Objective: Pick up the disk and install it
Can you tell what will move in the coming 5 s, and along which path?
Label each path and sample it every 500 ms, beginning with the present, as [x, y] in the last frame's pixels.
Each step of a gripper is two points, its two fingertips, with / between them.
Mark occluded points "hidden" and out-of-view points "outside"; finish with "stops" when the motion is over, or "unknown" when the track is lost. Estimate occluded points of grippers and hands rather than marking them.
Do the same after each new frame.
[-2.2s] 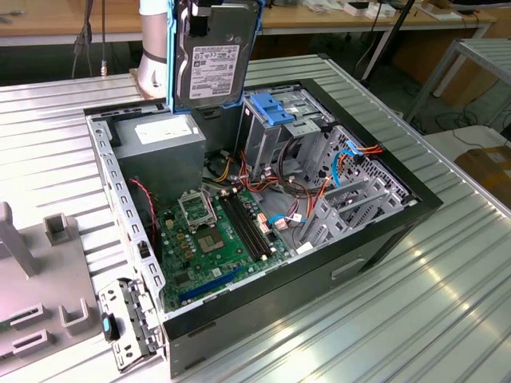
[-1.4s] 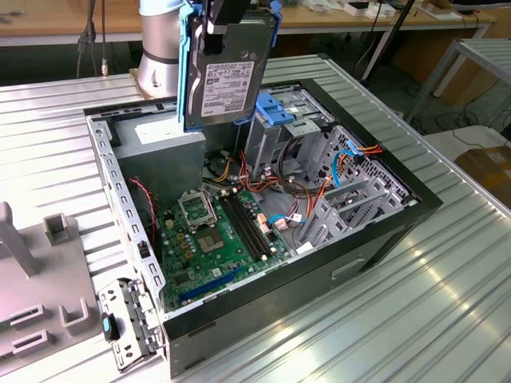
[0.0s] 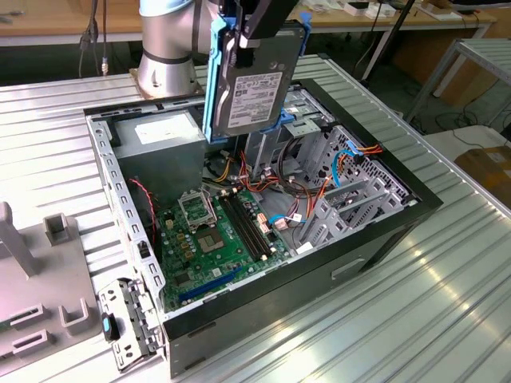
hard disk in blue caddy: [255, 80] [279, 87] [296, 101] [310, 110] [324, 119] [338, 128] [351, 136] [361, 140] [371, 144] [380, 148] [381, 152]
gripper: [238, 50]/[249, 64] [258, 51]/[269, 65] [277, 71]/[290, 86] [299, 91]/[313, 107] [316, 95]/[331, 111] [329, 100]/[344, 116] [346, 111]/[361, 127] [357, 111]/[373, 126] [366, 115]/[381, 131] [379, 121]/[394, 136] [376, 129]/[391, 144]

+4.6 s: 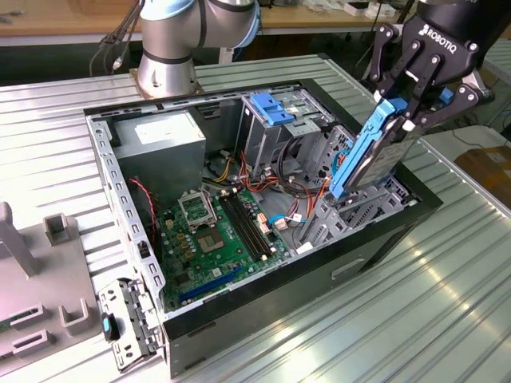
hard disk in blue caddy: [382, 148] [381, 153] [380, 158] [378, 160] [377, 162] [376, 163] [374, 166] [364, 180] [344, 208] [339, 214] [339, 214]
gripper: [378, 123]/[393, 138] [376, 130]/[390, 145] [375, 132]/[389, 147] [374, 134]/[388, 149] [374, 138]/[388, 153] [371, 140]/[385, 154] [367, 144]/[381, 158] [363, 150]/[377, 164] [362, 148]/[378, 165] [363, 148]/[380, 166] [379, 158]/[380, 159]

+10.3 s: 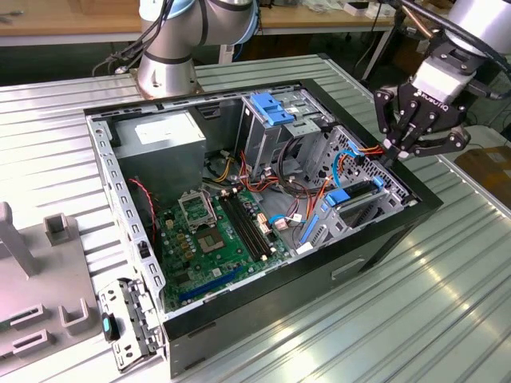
gripper: [388, 160]/[389, 160] [391, 159]/[391, 159] [393, 156]/[393, 157] [394, 152]/[394, 152] [392, 147]/[393, 147] [391, 148]/[391, 148] [390, 148]/[390, 149] [389, 148]/[390, 148] [388, 147]/[394, 148] [385, 146]/[398, 147] [381, 145]/[393, 144]

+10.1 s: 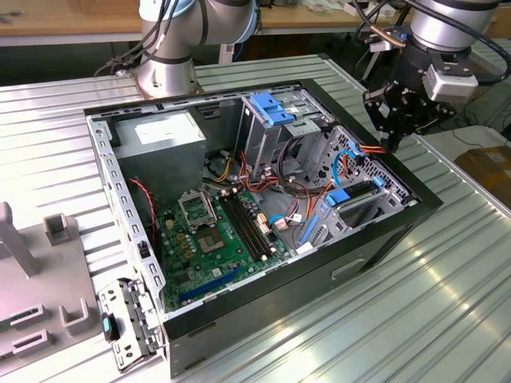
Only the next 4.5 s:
power connector with red-orange wires: [386, 151] [387, 153] [387, 155] [387, 157] [386, 159] [385, 161] [383, 163] [377, 165] [370, 166] [370, 168]
gripper: [387, 146]/[391, 146] [388, 148]/[393, 149] [389, 149]/[393, 150] [389, 151]/[393, 152] [389, 153]/[393, 155] [388, 155]/[392, 157] [388, 156]/[391, 158] [384, 158]/[387, 160] [374, 157]/[378, 160] [375, 161]/[378, 163]

